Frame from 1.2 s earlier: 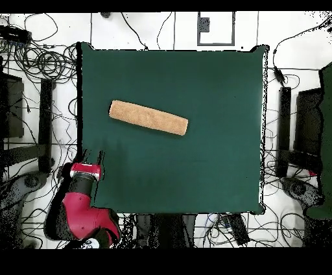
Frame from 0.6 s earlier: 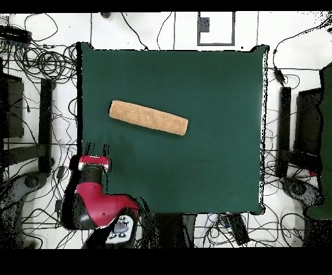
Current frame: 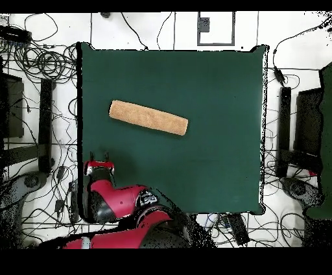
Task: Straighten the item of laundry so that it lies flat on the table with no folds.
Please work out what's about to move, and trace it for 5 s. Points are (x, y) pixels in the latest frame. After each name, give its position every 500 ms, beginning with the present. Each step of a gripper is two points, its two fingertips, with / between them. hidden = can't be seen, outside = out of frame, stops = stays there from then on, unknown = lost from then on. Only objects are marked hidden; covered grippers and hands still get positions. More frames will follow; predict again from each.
gripper: (96, 152)/(106, 153) (97, 156)/(107, 157) (98, 155)/(107, 157) (103, 154)/(112, 156) (114, 145)/(124, 148) (131, 140)/(141, 143) (145, 138)/(154, 139) (144, 136)/(153, 137) (144, 135)/(153, 136) stops

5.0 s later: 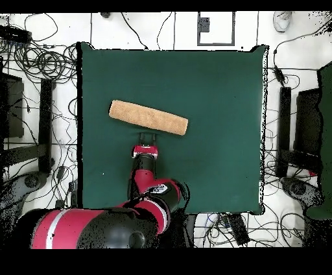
tan towel: (148, 118) (148, 118) (148, 118) (148, 118) (148, 118) (148, 117) (150, 111) (152, 104) (153, 101) stops
gripper: (145, 134)/(154, 135) (145, 134)/(154, 134) (145, 134)/(154, 134) (145, 133)/(154, 133) (145, 132)/(155, 132) (145, 131)/(155, 132) (146, 124)/(155, 126) (148, 90)/(159, 93) (147, 82)/(158, 86) (146, 90)/(157, 92) (143, 95)/(152, 95)

